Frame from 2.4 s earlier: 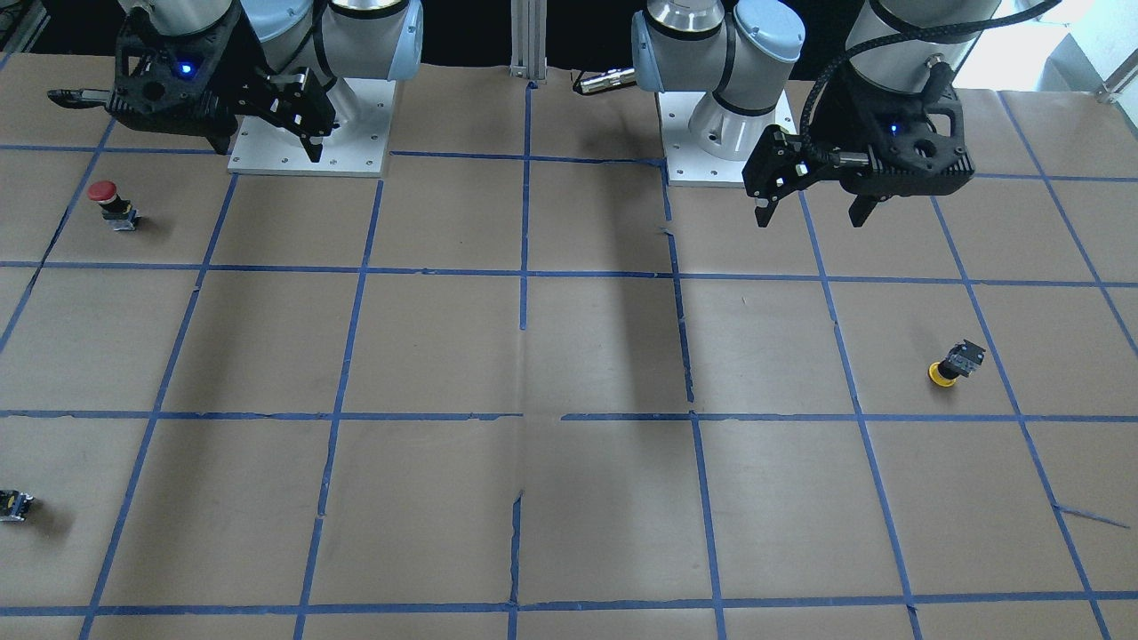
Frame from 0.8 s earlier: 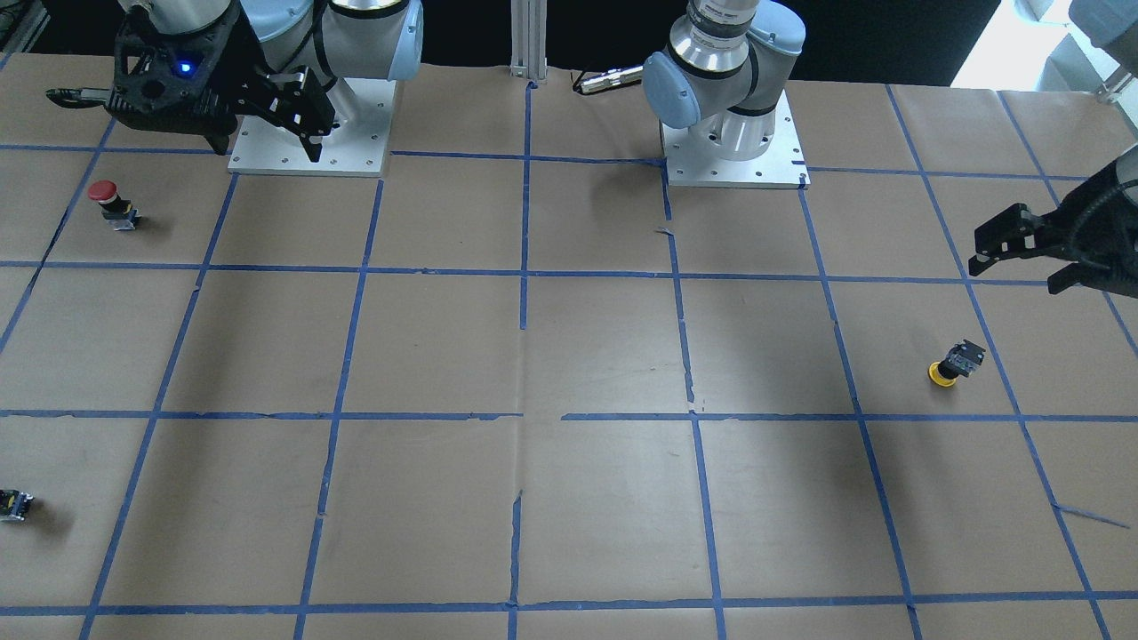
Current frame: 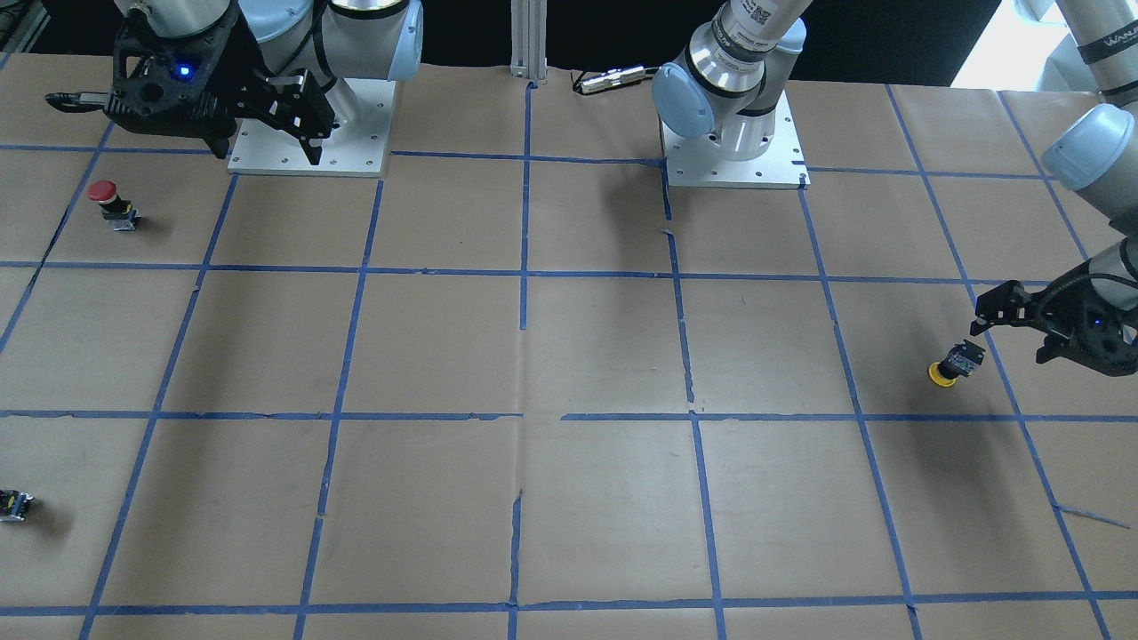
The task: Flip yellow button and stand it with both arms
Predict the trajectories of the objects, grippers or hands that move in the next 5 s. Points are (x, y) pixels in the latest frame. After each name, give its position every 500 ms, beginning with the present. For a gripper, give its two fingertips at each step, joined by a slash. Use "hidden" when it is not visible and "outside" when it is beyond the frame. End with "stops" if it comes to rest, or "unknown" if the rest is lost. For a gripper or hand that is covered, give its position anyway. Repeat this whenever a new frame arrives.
yellow push button: (957, 364) (957, 364) (957, 364) (957, 364) (957, 364) (938, 359) (914, 353) (869, 335) (774, 290) (680, 246) (594, 189)
robot's left gripper: (1032, 358)/(972, 332) (1000, 368)/(944, 338) (997, 372)/(941, 342) (991, 370)/(936, 339) (984, 370)/(937, 343) (971, 366)/(947, 352) (962, 360)/(937, 344) (879, 342)/(859, 321) (771, 300)/(757, 274) (688, 250)/(680, 221) (601, 192)/(598, 157)
robot's right gripper: (313, 158)/(229, 153) (312, 159)/(227, 153) (308, 159)/(224, 152) (312, 165)/(233, 148) (316, 167)/(238, 148) (315, 167)/(238, 148) (321, 167)/(245, 148) (346, 176)/(281, 156) (349, 198)/(310, 173) (398, 192)/(373, 165) (445, 196)/(426, 164)

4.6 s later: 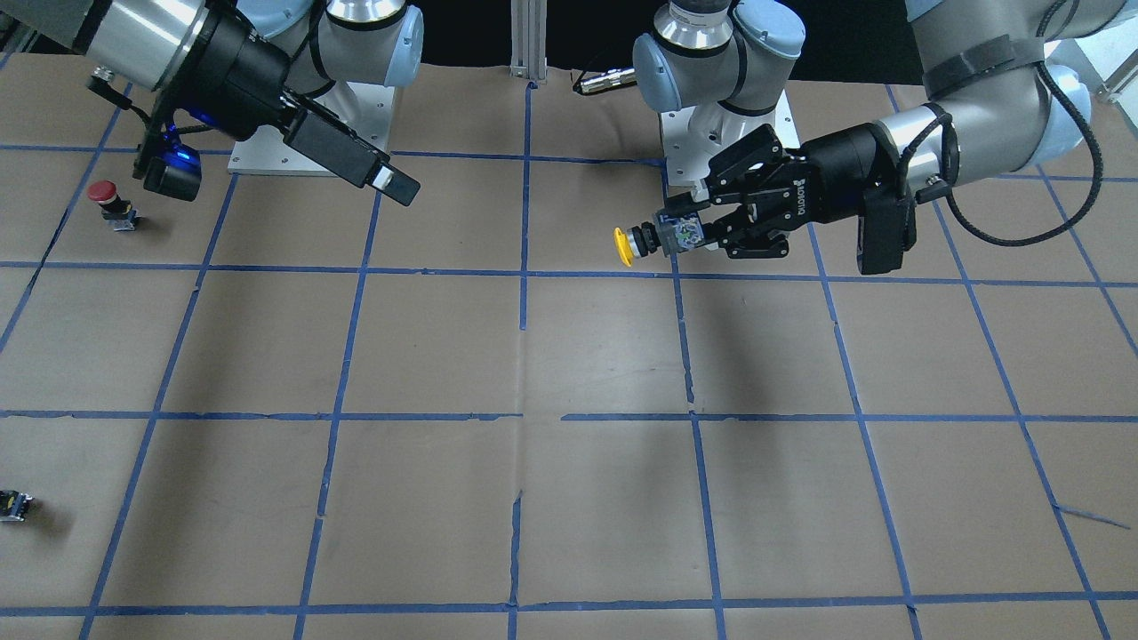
yellow push button: (660, 236) (577, 176) (560, 162) (551, 154) (546, 150) (545, 151) (544, 153) (437, 224) (335, 251) (241, 258) (147, 265)
robot's left gripper: (671, 240)/(664, 210) (584, 179)/(582, 142) (557, 155)/(556, 117) (555, 155)/(555, 117) (555, 157)/(555, 119) (555, 155)/(555, 116) (561, 164)/(562, 105) (581, 188)/(568, 123) (665, 268)/(617, 232) (779, 277)/(705, 260) (832, 242)/(746, 239)
robot's right gripper: (411, 193)/(385, 166) (452, 197)/(435, 164) (491, 183)/(476, 147) (501, 171)/(488, 136) (509, 171)/(499, 145) (512, 170)/(505, 153) (508, 172)/(501, 156) (403, 236)/(401, 220) (293, 278)/(281, 261) (213, 278)/(193, 259) (123, 279)/(106, 254)

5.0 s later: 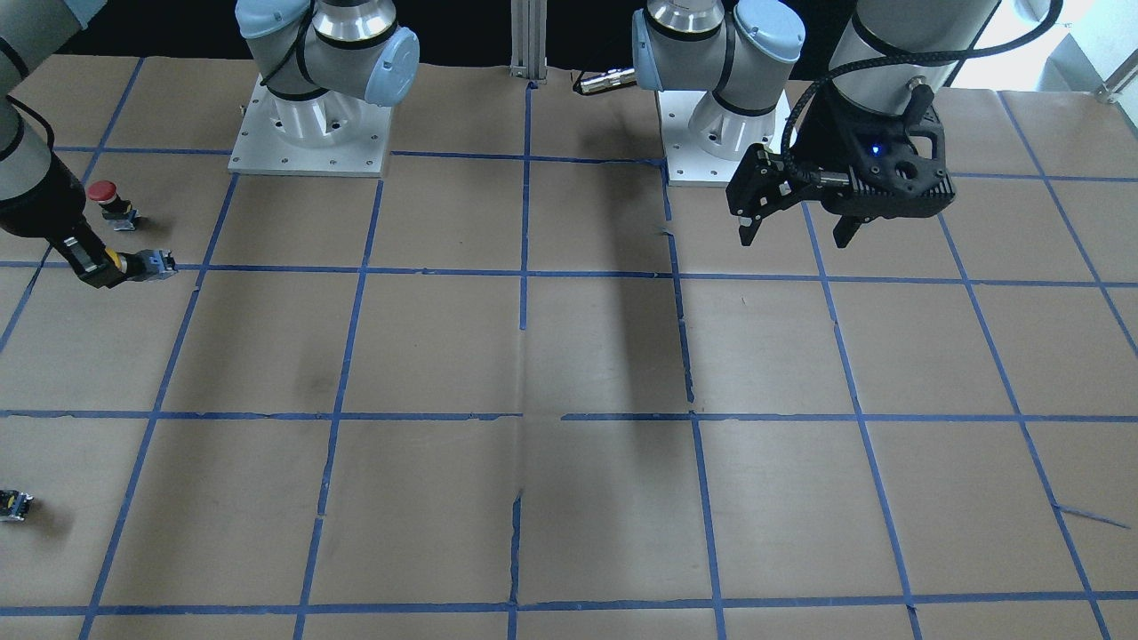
yellow push button: (142, 265) (103, 281) (76, 300) (56, 321) (40, 340) (52, 340) (63, 339) stops
robot's left gripper: (832, 242)/(747, 239) (835, 240)/(748, 240) (849, 241)/(761, 242) (855, 240)/(765, 242) (857, 241)/(767, 242) (857, 241)/(767, 243) (858, 240)/(768, 242) (858, 238)/(768, 240) (856, 231)/(766, 232) stops
robot's right gripper: (119, 279)/(103, 255) (76, 290)/(62, 264) (54, 312)/(44, 286) (36, 333)/(28, 306) (26, 346)/(21, 320) (38, 345)/(34, 319) (48, 343)/(44, 317) (42, 341)/(35, 307) (30, 344)/(14, 285) (10, 318)/outside (78, 301)/(28, 250)

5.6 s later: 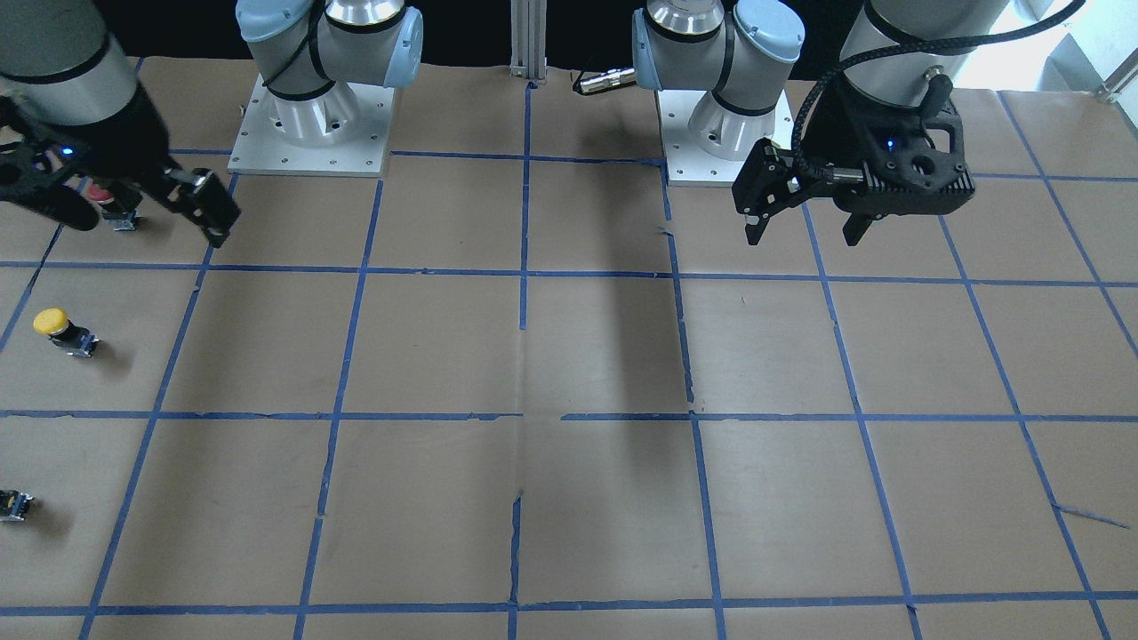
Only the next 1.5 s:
robot's right gripper: (217, 240)/(139, 208) (331, 213)/(249, 197) (318, 210)/(237, 196) (308, 208)/(227, 193)

